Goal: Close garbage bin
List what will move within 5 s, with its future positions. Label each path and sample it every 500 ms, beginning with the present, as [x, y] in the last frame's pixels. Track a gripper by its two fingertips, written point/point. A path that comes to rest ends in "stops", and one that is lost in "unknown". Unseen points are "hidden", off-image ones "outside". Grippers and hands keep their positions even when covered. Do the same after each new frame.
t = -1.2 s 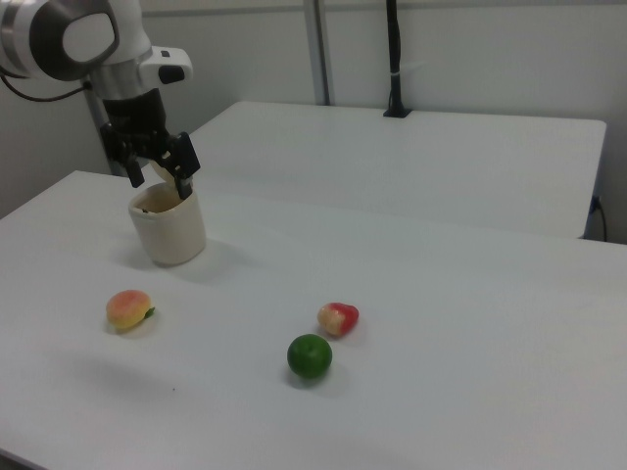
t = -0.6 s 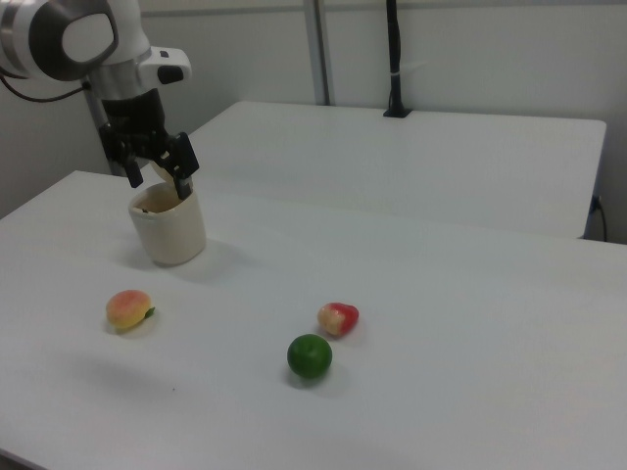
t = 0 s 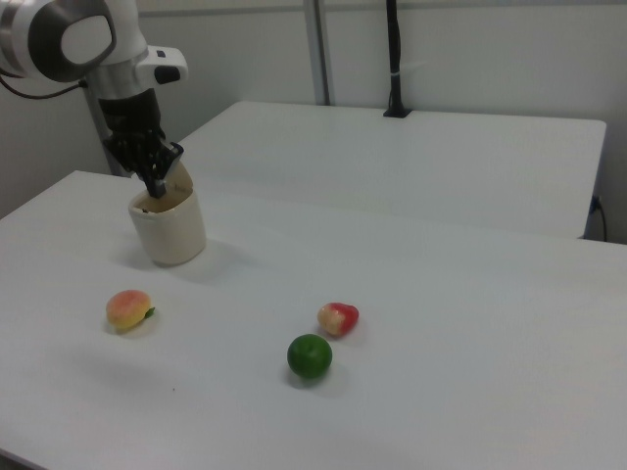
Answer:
beige garbage bin lid: [168, 168] [168, 168] [168, 168] [168, 168] [168, 168] [168, 168] [166, 176] [164, 184] [163, 191] [163, 196] [163, 198]
gripper: [164, 197]/[157, 195] [160, 191]/[159, 190] [165, 159]/[164, 159] [149, 137]/[148, 137] [165, 128]/[165, 128] [170, 139]/[169, 139] [170, 147]/[169, 147] [152, 165]/[151, 165] [151, 195]/[151, 195] [150, 206]/[149, 206] [149, 208]/[149, 208]

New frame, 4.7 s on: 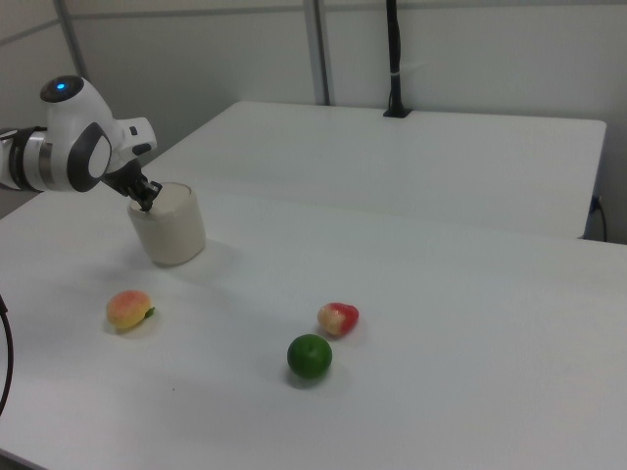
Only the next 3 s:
gripper: [149, 208]/[149, 208] [149, 207]/[148, 207] [140, 196]/[140, 196] [137, 185]/[115, 177] [134, 180]/[98, 164] [156, 188]/[122, 169] [180, 189]/[138, 175]

